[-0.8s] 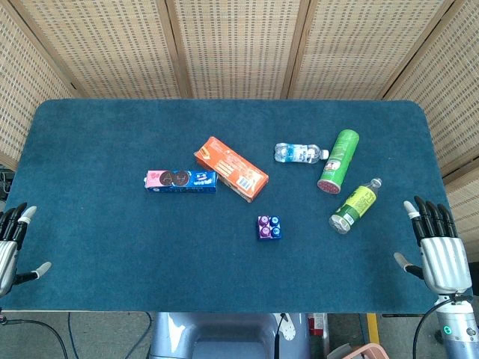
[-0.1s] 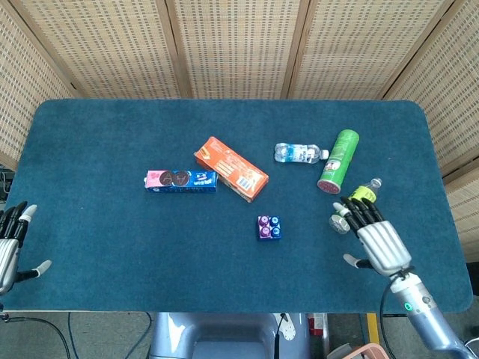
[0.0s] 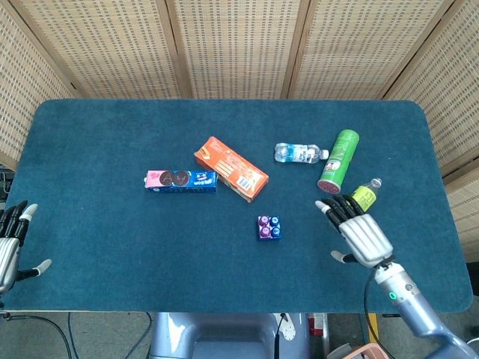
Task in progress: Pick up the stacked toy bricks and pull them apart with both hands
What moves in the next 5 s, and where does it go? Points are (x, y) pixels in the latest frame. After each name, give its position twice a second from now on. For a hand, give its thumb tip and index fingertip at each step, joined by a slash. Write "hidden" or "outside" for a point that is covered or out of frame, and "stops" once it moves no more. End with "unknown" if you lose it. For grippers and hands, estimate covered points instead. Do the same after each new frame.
purple toy brick: (264, 227) (264, 227) (264, 227) (265, 228) (259, 225) (241, 211) (229, 195) (225, 186) (224, 185) (221, 187) (220, 188)
blue toy brick: (269, 228) (269, 228) (269, 228) (270, 229) (262, 226) (237, 213) (220, 198) (215, 189) (214, 189) (210, 192) (206, 191)
left robot hand: (50, 260)/(37, 205) (50, 261)/(36, 205) (49, 261)/(36, 205) (49, 260)/(35, 204) (49, 259)/(35, 203) (73, 242)/(61, 185) (130, 217)/(126, 159) (172, 208)/(176, 156) (189, 210)/(197, 169) (206, 211)/(212, 172) (207, 210)/(209, 172)
right robot hand: (332, 253)/(316, 202) (292, 250)/(275, 207) (269, 247)/(253, 210) (271, 244)/(258, 209) (263, 239)/(253, 206) (242, 227)/(236, 194) (228, 211)/(226, 179) (223, 202)/(224, 170) (221, 202)/(224, 170) (218, 204)/(221, 172) (217, 204)/(220, 172)

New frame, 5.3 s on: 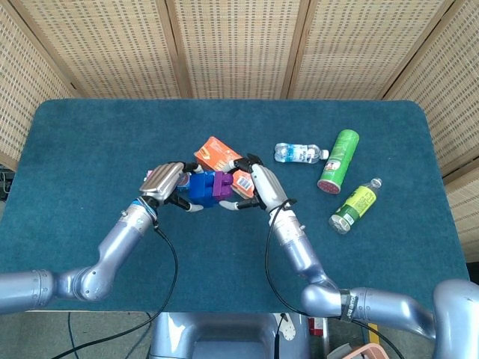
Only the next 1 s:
purple toy brick: (222, 185) (245, 182) (263, 208)
blue toy brick: (203, 188) (160, 185) (120, 190)
left robot hand: (203, 207)/(202, 171) (159, 202)/(159, 168) (117, 206)/(121, 174)
right robot hand: (219, 202)/(223, 171) (242, 199)/(245, 168) (267, 222)/(260, 194)

